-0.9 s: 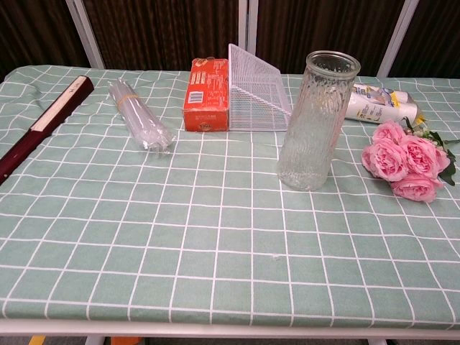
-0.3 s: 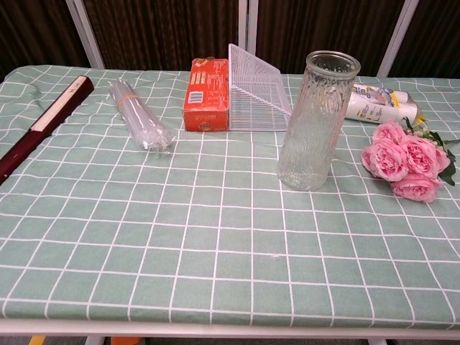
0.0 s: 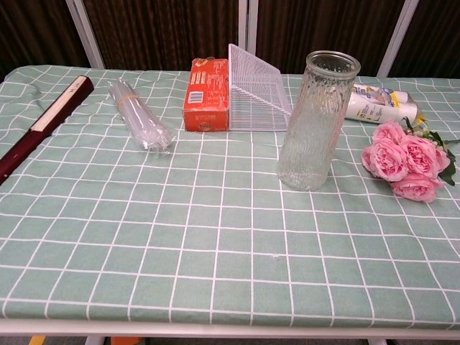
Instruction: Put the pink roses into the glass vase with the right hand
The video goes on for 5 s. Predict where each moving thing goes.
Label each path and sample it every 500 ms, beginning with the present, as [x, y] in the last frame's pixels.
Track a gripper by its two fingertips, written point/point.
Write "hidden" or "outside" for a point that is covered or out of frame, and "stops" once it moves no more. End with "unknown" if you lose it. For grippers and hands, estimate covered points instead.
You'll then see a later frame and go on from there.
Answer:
pink rose bouquet: [411, 160] [411, 160] [411, 160] [409, 162] [411, 160] [416, 135] hidden hidden [349, 13] [359, 29] [363, 30]
right gripper: outside [436, 84]/[459, 140] [396, 105]/[442, 168] [367, 124]/[432, 182] [365, 126]/[431, 179] [380, 109]/[432, 154] outside outside outside outside outside

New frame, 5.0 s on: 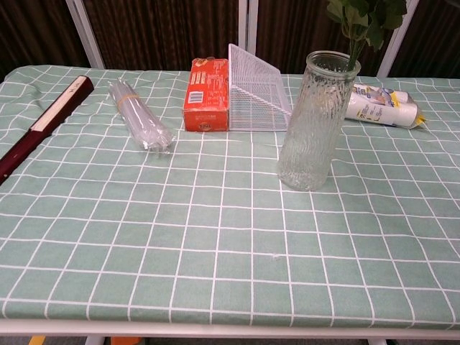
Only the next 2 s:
pink rose bouquet: [363, 30] [344, 36] [358, 37] [367, 38] [367, 39]

